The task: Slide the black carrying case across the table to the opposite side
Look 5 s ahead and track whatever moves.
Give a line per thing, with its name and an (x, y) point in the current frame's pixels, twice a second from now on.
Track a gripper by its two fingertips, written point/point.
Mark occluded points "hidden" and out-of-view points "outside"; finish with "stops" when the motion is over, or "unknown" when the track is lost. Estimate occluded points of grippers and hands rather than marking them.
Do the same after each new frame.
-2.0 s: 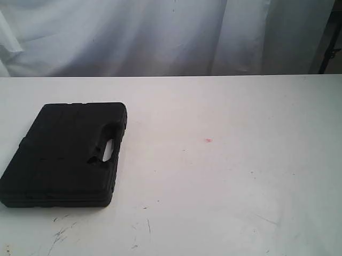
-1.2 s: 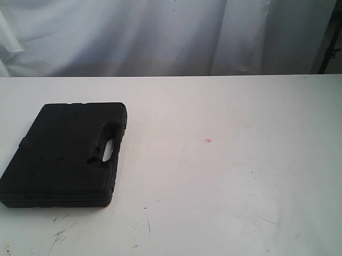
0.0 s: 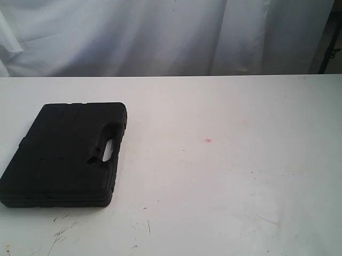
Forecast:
black carrying case: (67, 155) (67, 155) (67, 155) (67, 155) (67, 155) (67, 155) (67, 155) (81, 155) (100, 156) (119, 154) (138, 153)
robot's left gripper: outside outside outside (37, 89)/(37, 89) (97, 112)/(97, 112) (109, 139)/(116, 138) (111, 145)/(126, 144) (116, 150)/(124, 149) (141, 150)/(147, 149) (176, 147)/(182, 145) (190, 143)/(195, 142)

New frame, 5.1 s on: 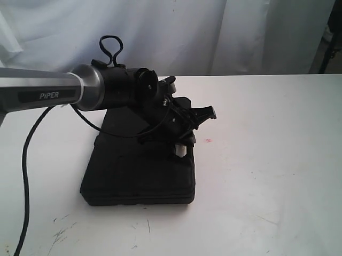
black carrying case: (143, 152) (149, 152) (156, 152) (161, 153) stops
robot's left gripper: (192, 143)/(197, 141) (200, 146)/(204, 145) (207, 148)/(211, 146) (210, 145)/(215, 143) (199, 139)/(220, 135) (190, 87)/(191, 87) (152, 76)/(152, 76) (108, 83)/(108, 83) (83, 91)/(83, 91) outside outside

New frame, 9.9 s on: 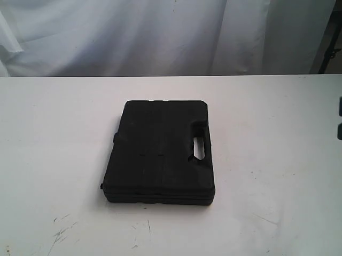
black carrying case: (161, 153) (161, 153) (161, 153) (161, 153) (161, 153) (161, 153) (168, 153) (204, 153) (239, 153) (252, 152) (260, 152)
robot's right gripper: (338, 136)/(338, 136) (262, 118)/(262, 118) (219, 132)/(219, 132) (200, 133)/(219, 134) (200, 146)/(217, 147) (202, 148)/(214, 148) (206, 150)/(213, 150) (252, 149)/(259, 149) (282, 149)/(290, 148) (292, 148)/(300, 148) (299, 149)/(307, 148)

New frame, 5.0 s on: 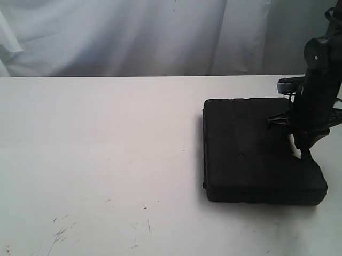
robot's right gripper: (299, 149)/(307, 148) (298, 147)/(306, 147) (296, 146)/(308, 146) (293, 121)/(316, 122) (302, 50)/(302, 50) outside outside outside outside outside outside

